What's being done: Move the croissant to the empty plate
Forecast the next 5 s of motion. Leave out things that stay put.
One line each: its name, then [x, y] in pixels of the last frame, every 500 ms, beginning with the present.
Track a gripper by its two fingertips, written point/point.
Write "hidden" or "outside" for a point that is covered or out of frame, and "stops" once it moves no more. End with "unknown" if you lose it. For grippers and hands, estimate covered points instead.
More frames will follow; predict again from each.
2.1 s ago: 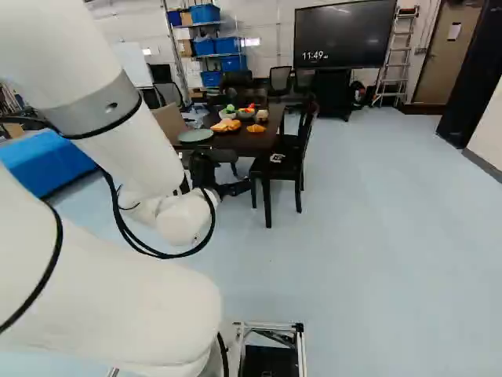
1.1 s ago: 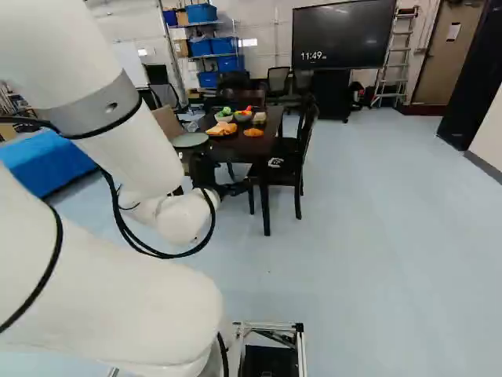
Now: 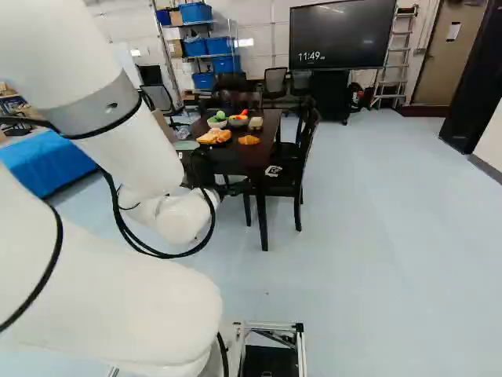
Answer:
golden croissant: [249, 140] [246, 144] [234, 148] [232, 152] [232, 155] [232, 155] [232, 157] [230, 161] [230, 163] [231, 166] [233, 169]

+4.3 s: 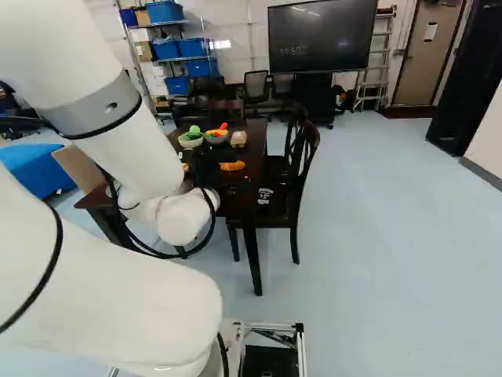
black robot gripper: [223, 180]/[252, 182] [223, 180]/[252, 182] [223, 180]/[252, 182] [223, 179]/[252, 182] [223, 178]/[252, 180] [222, 170]/[251, 172] [222, 162]/[250, 163] [223, 155]/[250, 157] [224, 149]/[250, 151] [224, 144]/[250, 146] [223, 144]/[250, 146]

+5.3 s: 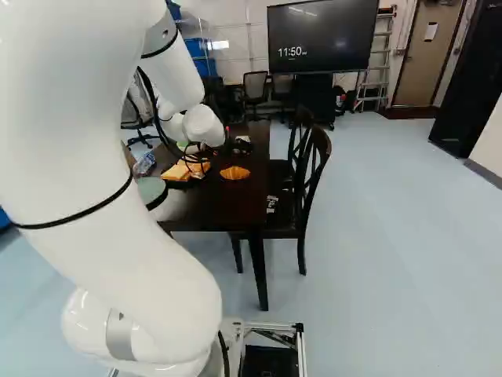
black robot gripper: [221, 146]/[250, 148] [219, 150]/[250, 151] [218, 155]/[249, 154] [218, 158]/[249, 156] [218, 160]/[250, 158] [219, 160]/[250, 161] [221, 158]/[248, 165] [224, 158]/[245, 169] [227, 160]/[240, 172] [230, 161]/[236, 175] [232, 162]/[234, 177]

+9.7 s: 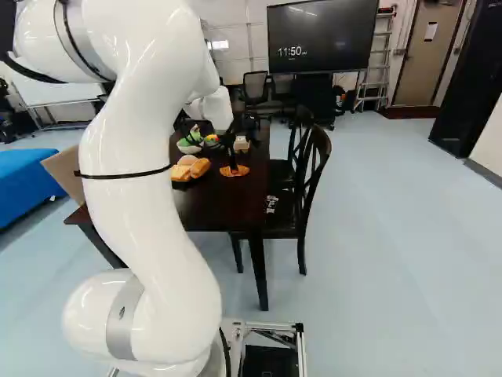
golden croissant: [235, 170] [233, 163] [232, 156] [231, 148] [219, 145] [207, 141] [195, 138] [181, 140] [168, 142] [157, 148] [147, 154]
black robot gripper: [235, 166]/[235, 173] [233, 159]/[233, 166] [232, 152]/[232, 159] [231, 145]/[231, 152] [220, 141]/[220, 148] [209, 137]/[209, 144] [197, 135]/[197, 141] [185, 137]/[184, 143] [172, 139]/[171, 145] [162, 145]/[161, 151] [152, 151]/[152, 157]

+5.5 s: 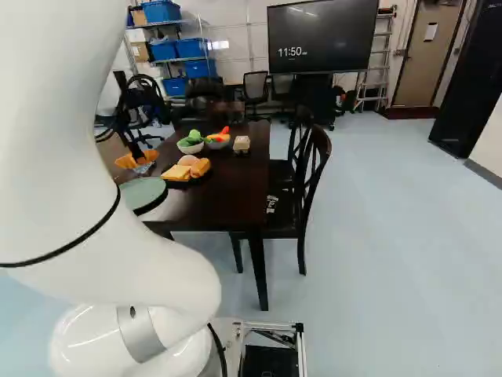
golden croissant: [136, 159] [137, 167] [137, 175] [134, 181] [134, 186] [136, 189] stops
black robot gripper: [143, 156]/[142, 163] [143, 164]/[142, 171] [142, 172]/[140, 178] [138, 178]/[136, 184] [139, 183]/[136, 189] [142, 183]/[138, 193] [142, 177]/[137, 190] [140, 170]/[134, 182] [143, 163]/[138, 176] [147, 157]/[143, 169] [151, 150]/[150, 162]

